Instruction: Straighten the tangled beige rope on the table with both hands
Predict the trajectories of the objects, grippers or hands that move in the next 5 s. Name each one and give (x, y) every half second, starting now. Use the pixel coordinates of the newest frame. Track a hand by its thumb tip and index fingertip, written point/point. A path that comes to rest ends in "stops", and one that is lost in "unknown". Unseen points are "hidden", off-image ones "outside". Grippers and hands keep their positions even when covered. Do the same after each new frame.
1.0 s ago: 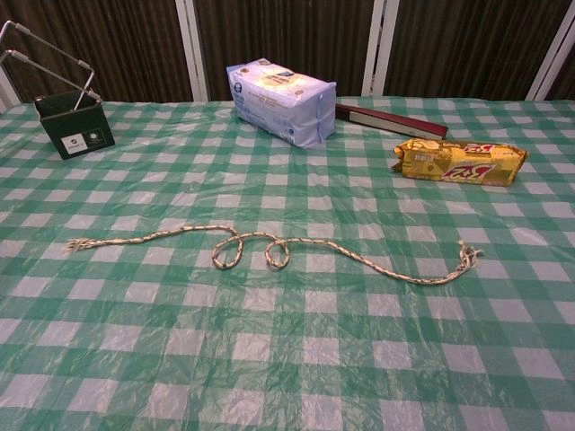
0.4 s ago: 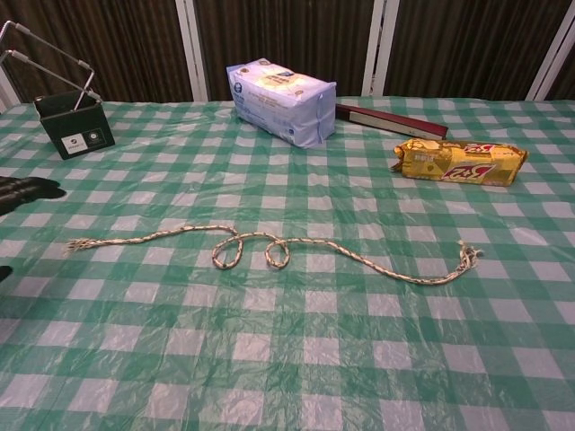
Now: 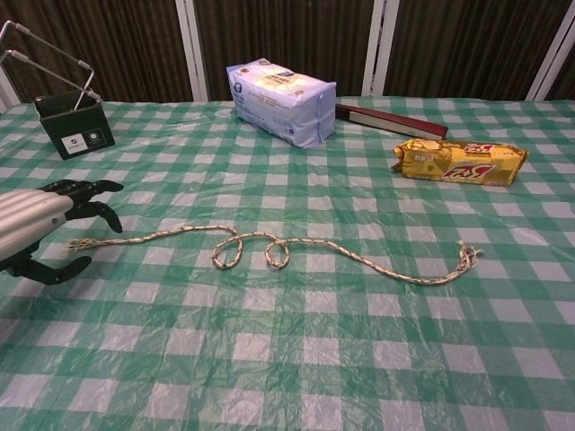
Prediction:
left robot hand: (90, 259)/(119, 231) (107, 248)/(127, 230) (106, 245)/(112, 241) (105, 245)/(109, 242) (99, 240)/(102, 237) (95, 234)/(99, 231) (94, 234)/(98, 232) (88, 233)/(92, 230) (89, 233)/(92, 231) (87, 232)/(90, 230) (71, 220)/(75, 217)
right robot hand: outside outside outside outside outside outside (538, 247)/(494, 204) (470, 269)/(448, 254) (461, 276)/(450, 267) (464, 274)/(459, 269) (509, 245)/(507, 240)

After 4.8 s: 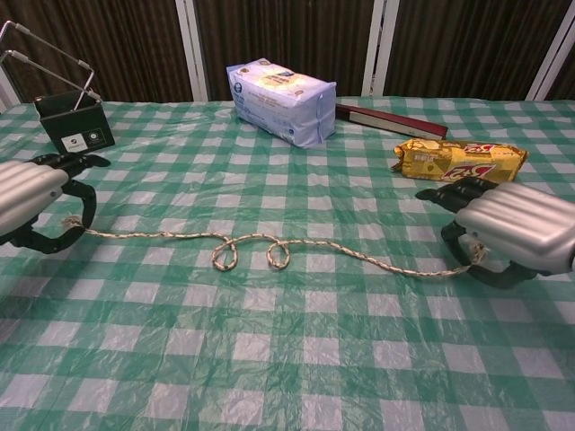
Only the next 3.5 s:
beige braided rope: (279, 246) (304, 243) (318, 221) (330, 225) (336, 242) (337, 253) stops
left robot hand: (83, 229)/(86, 226) (53, 206)/(57, 204) (35, 204)/(39, 203) (47, 214)/(51, 212) (57, 229)/(61, 227) (59, 241)/(81, 217) (25, 217)/(56, 152) outside
right robot hand: (470, 268)/(467, 264) (569, 209)/(568, 204) outside outside outside outside outside outside

